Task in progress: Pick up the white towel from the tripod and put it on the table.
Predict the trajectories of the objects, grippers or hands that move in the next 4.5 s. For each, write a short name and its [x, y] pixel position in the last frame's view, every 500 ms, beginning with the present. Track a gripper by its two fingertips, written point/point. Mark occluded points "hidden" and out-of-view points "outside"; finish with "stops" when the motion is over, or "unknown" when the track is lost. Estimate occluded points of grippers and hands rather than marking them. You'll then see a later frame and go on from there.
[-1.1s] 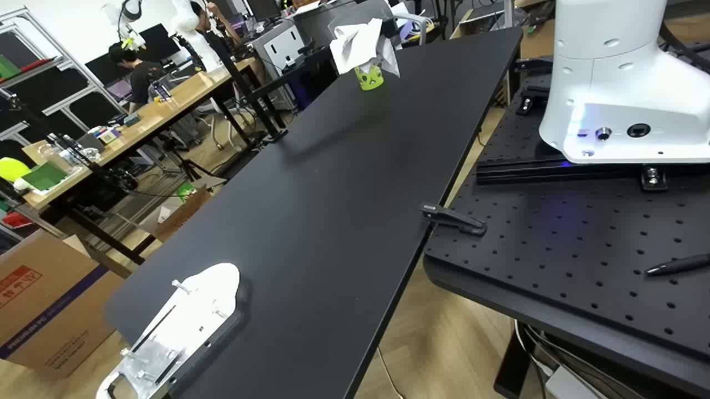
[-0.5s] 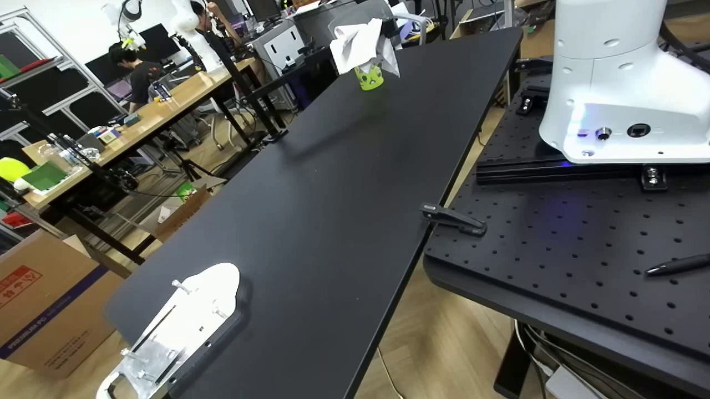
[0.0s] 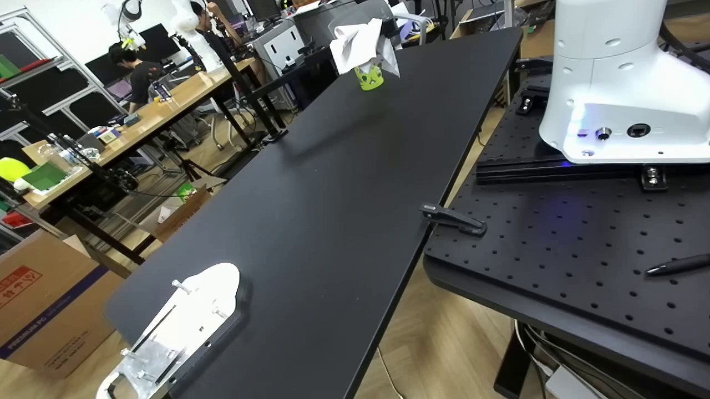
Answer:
white towel: [363, 47] [363, 47] [363, 47] [363, 48] [365, 49] [366, 58] [356, 104] [348, 139] [353, 141] [358, 151]
black robot gripper: outside outside [341, 32]/[346, 19] [344, 42]/[353, 27] [349, 40]/[354, 32] [346, 52]/[348, 48] [333, 85]/[336, 81] [333, 102]/[336, 98] [342, 101]/[345, 98] [342, 101]/[345, 88]

